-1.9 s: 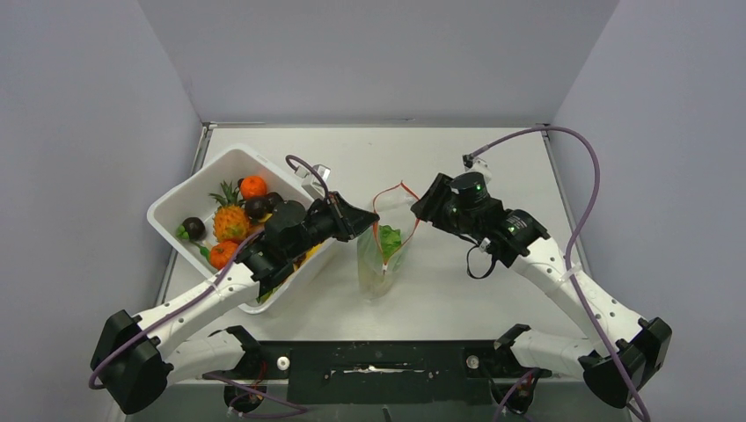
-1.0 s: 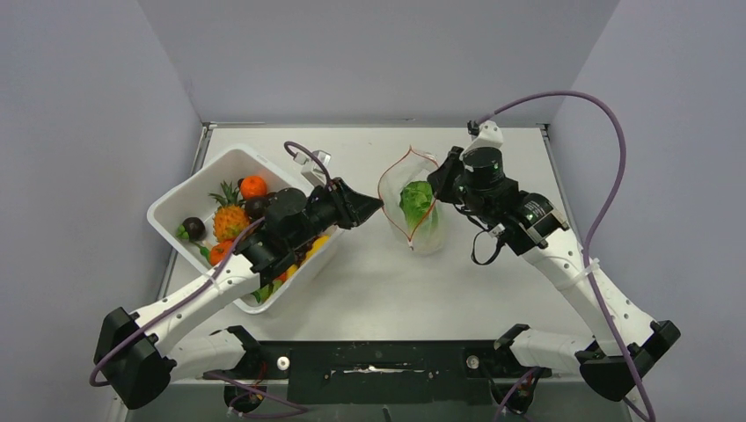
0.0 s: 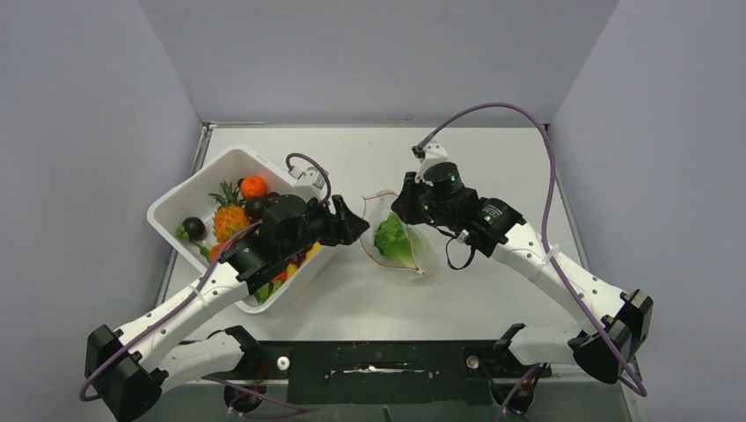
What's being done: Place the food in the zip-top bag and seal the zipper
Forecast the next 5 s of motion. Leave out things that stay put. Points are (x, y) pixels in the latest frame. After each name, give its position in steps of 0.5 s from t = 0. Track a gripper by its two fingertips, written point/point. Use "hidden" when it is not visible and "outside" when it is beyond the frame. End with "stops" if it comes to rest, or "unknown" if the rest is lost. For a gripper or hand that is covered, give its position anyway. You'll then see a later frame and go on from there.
clear zip-top bag with red zipper: (397, 234) (403, 228) (407, 222) (398, 229) (394, 234) (395, 236) (395, 237) (396, 238) (399, 240) (401, 240) (410, 237)
green lettuce: (400, 244) (406, 235) (411, 228) (404, 237) (401, 241) (402, 242) (402, 242) (402, 243) (401, 245) (402, 246) (407, 243)
robot's left gripper: (350, 222)/(366, 223) (365, 213)/(365, 213) (375, 204)/(383, 205) (327, 212)/(348, 212) (256, 213)/(282, 204) (241, 213)/(267, 205) (242, 203)/(268, 197) (247, 202)/(268, 198) (248, 206)/(271, 202) (251, 207)/(270, 204) (261, 203)/(280, 198)
robot's right gripper: (394, 206)/(394, 206) (410, 199)/(410, 199) (416, 194)/(416, 194) (397, 204)/(397, 204) (391, 210)/(391, 210) (391, 210)/(391, 210) (391, 211)/(391, 211) (391, 211)/(391, 211) (393, 214)/(393, 214) (395, 216)/(395, 216) (407, 213)/(407, 213)

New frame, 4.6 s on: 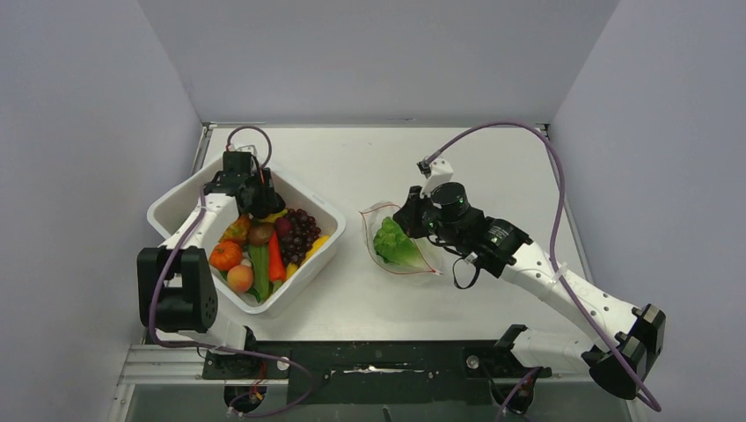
clear zip-top bag with red zipper: (401, 240) (411, 237) (415, 231) (397, 230) (385, 230) (384, 229) (384, 229) (384, 229) (385, 229) (386, 230) (394, 231)
green lettuce: (402, 246) (408, 242) (421, 239) (400, 238) (386, 237) (387, 237) (389, 238) (390, 237) (391, 236) (392, 234) (399, 236)
dark purple round fruit: (260, 206) (273, 202) (326, 205) (351, 210) (367, 213) (368, 213) (369, 212) (371, 218) (374, 235) (377, 250) (385, 252)
robot's left gripper: (252, 207)/(271, 203) (265, 201)/(285, 197) (319, 203)/(334, 202) (353, 207)/(363, 207) (360, 212)/(372, 211) (361, 204)/(374, 204) (366, 205)/(380, 206) (361, 205)/(377, 206) (357, 200)/(377, 204) (345, 204)/(364, 208) (369, 209)/(369, 209)
robot's right gripper: (396, 216)/(396, 216) (415, 209)/(415, 209) (423, 200)/(423, 200) (396, 200)/(396, 200) (393, 198)/(393, 198) (393, 198)/(393, 198) (393, 197)/(393, 197) (392, 197)/(392, 197) (393, 197)/(393, 197) (397, 198)/(397, 198) (412, 201)/(412, 201)

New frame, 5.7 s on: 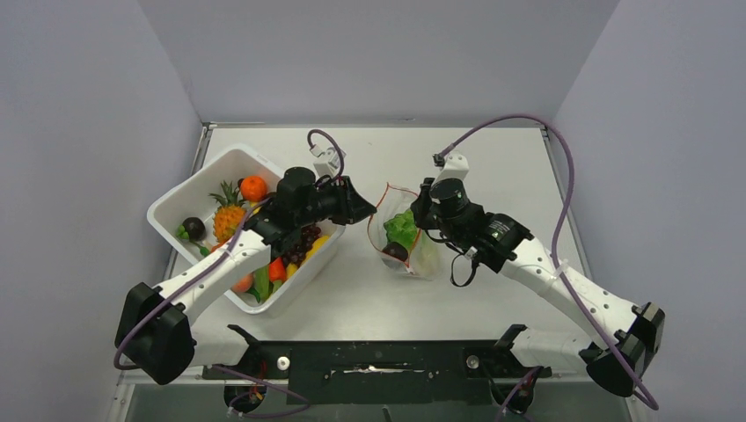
small orange pumpkin: (225, 255) hidden hidden (225, 255) (225, 255) (225, 255) (226, 256) (227, 256) (228, 256) (229, 246) (240, 231)
robot's left gripper: (371, 208)/(375, 208) (331, 199)/(354, 200) (271, 207)/(299, 203) (237, 217)/(262, 209) (219, 234)/(249, 220) (212, 252)/(244, 234) (211, 253)/(242, 235) (216, 261)/(245, 245) (220, 258)/(239, 248) (220, 248)/(237, 238) (224, 228)/(238, 220)

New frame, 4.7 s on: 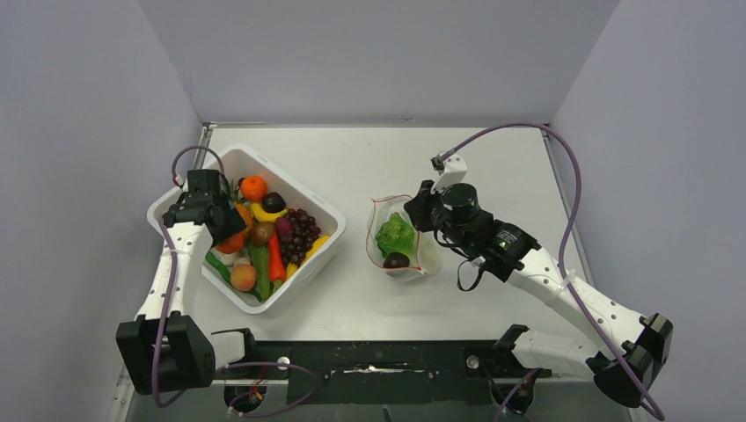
clear zip-top bag with red zipper: (402, 239) (401, 238) (399, 237) (396, 235) (394, 235) (402, 233) (423, 229) (443, 225) (441, 224) stops
green lettuce: (402, 241) (400, 241) (398, 240) (397, 239) (397, 238) (407, 236) (427, 232) (448, 227) (444, 227) stops
dark purple round fruit: (396, 263) (395, 262) (393, 261) (390, 260) (386, 259) (393, 257) (413, 251) (433, 246) (424, 241) stops
small orange pumpkin: (230, 239) (248, 225) (271, 209) (306, 207) (351, 258) (375, 286) (375, 288) (375, 289) (378, 290) (379, 285) (381, 264)
robot's left gripper: (221, 240)/(236, 231) (233, 224)/(247, 216) (263, 212)/(274, 207) (297, 195)/(305, 192) (347, 209)/(351, 209) (345, 225)/(361, 224) (360, 268)/(385, 274) (363, 277)/(388, 283) (367, 281)/(389, 287) (368, 281)/(389, 287) (365, 258)/(387, 262)
robot's right gripper: (408, 205)/(408, 205) (405, 207)/(405, 207) (401, 205)/(401, 205) (396, 201)/(396, 201) (394, 200)/(394, 200) (410, 194)/(410, 194) (449, 188)/(449, 188) (459, 190)/(459, 190) (461, 192)/(461, 192) (459, 193)/(459, 193) (452, 198)/(452, 198)

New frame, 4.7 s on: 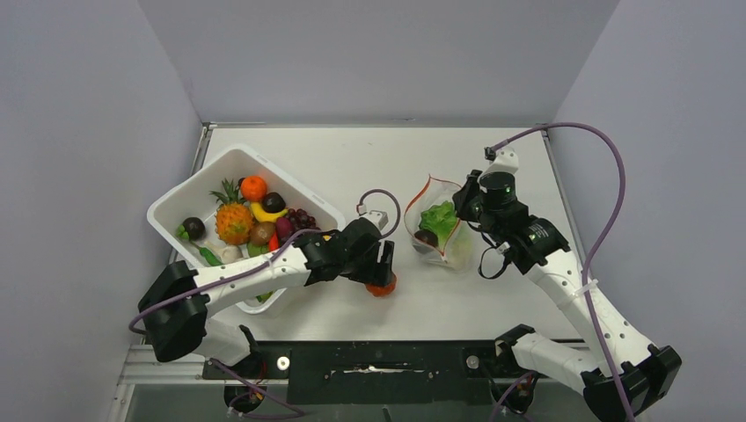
clear zip-top bag with red zipper: (439, 224) (432, 227) (424, 231) (423, 233) (423, 233) (420, 232) (416, 231) (411, 227) (409, 225) (415, 224) (420, 226)
green lettuce: (444, 227) (439, 231) (431, 235) (430, 235) (429, 234) (426, 233) (420, 232) (412, 234) (409, 234) (423, 234) (434, 235)
dark purple round fruit: (425, 241) (421, 247) (412, 253) (413, 255) (415, 256) (412, 256) (406, 252) (395, 248) (391, 245) (403, 243) (413, 245)
small orange pumpkin: (380, 281) (386, 252) (403, 224) (412, 232) (417, 247) (414, 246) (410, 240) (407, 230) (405, 224) stops
robot's left gripper: (368, 273)/(389, 279) (366, 242)/(387, 245) (386, 214)/(407, 218) (395, 216)/(416, 221) (393, 221)/(417, 228) (376, 229)/(389, 232) (379, 213)/(379, 213) (382, 207)/(382, 207) (382, 203)/(382, 203) (378, 194)/(378, 194) (380, 207)/(381, 207)
robot's right gripper: (457, 196)/(457, 196) (444, 199)/(444, 199) (430, 199)/(430, 199) (426, 199)/(426, 199) (426, 199)/(426, 199) (425, 198)/(425, 198) (438, 197)/(438, 197) (441, 210)/(445, 210) (440, 203)/(440, 203) stops

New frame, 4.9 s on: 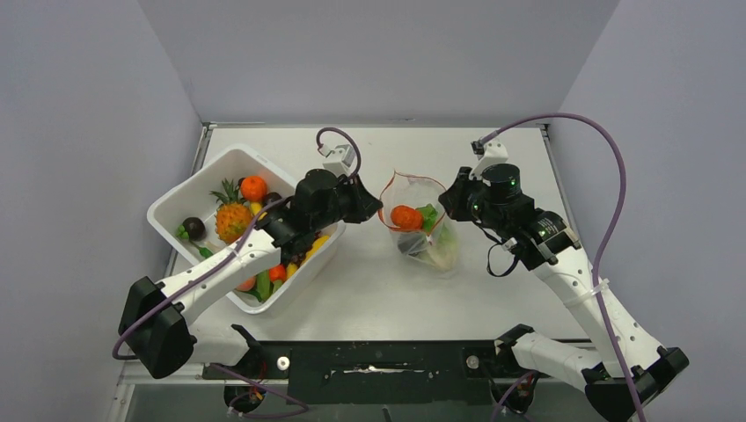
small orange pumpkin: (406, 218) (407, 228) (407, 228) (405, 229) stops
brown kiwi: hidden hidden hidden (261, 233) (261, 233) (261, 233) (261, 233) (261, 233) (261, 232) (266, 221) (270, 210)
robot's left gripper: (381, 203)/(381, 203) (369, 214)/(386, 214) (337, 205)/(359, 206) (271, 204)/(298, 198) (245, 221)/(272, 212) (250, 231)/(275, 222) (259, 231)/(279, 224) (258, 232)/(281, 226) (261, 232)/(279, 227) (259, 228)/(276, 223) (272, 205)/(288, 201)
robot's right gripper: (442, 197)/(442, 197) (437, 209)/(437, 209) (431, 210)/(431, 210) (428, 211)/(428, 211) (429, 212)/(429, 212) (428, 212)/(428, 212) (427, 212)/(427, 212) (427, 212)/(427, 212) (427, 212)/(427, 212) (426, 212)/(426, 212) (420, 208)/(420, 208)

